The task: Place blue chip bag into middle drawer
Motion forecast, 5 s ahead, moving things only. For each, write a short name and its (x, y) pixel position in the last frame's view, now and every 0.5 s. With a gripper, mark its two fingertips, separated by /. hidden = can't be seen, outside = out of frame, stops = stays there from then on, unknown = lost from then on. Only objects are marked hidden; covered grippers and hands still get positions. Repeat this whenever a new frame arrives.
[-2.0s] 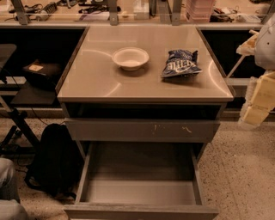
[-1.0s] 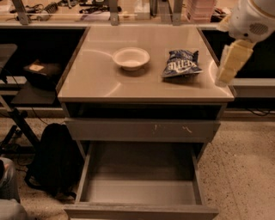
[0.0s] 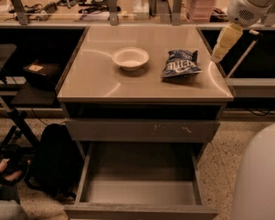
blue chip bag: (181, 64) (180, 64) (179, 63) (177, 63) (174, 62) (172, 62) (170, 63) (173, 61) (176, 58) (185, 49) (193, 51)
robot gripper: (215, 60)/(221, 15) (206, 68)/(212, 29) (197, 76)/(203, 42) (188, 82)/(193, 53) (184, 84)/(189, 55) (183, 80)/(186, 61) (184, 76)/(184, 67) (185, 73)/(185, 67) (189, 69)/(189, 64) (197, 64)/(197, 59) (205, 72)/(206, 65)

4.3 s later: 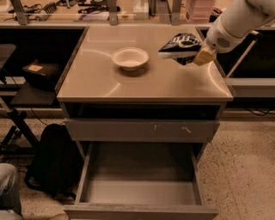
blue chip bag: (182, 49) (190, 50) (194, 60) (195, 73) (190, 101) (181, 119) (181, 127) (181, 137) (172, 160) (154, 160) (145, 157)
robot gripper: (194, 62)/(194, 57) (203, 70)/(203, 63) (207, 80)/(208, 73) (208, 93)/(209, 86) (206, 123)/(207, 116) (195, 138)/(197, 131) (194, 147)/(196, 139) (193, 158)/(195, 150) (181, 180)/(184, 173) (161, 177)/(164, 170) (152, 172)/(154, 166)

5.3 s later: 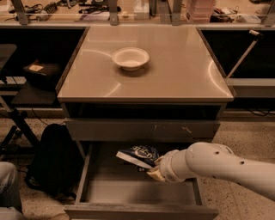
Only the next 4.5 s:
blue chip bag: (140, 157) (145, 152) (150, 147) (150, 148) (159, 156) (168, 163) (164, 170) (158, 171) (157, 172) (157, 173)
robot gripper: (147, 172)/(150, 166) (152, 165)/(155, 158) (159, 154)/(161, 148) (159, 154)/(160, 149) (168, 164)/(170, 158) (178, 173)/(180, 167) (173, 178)/(175, 173) (165, 184)/(168, 178) stops

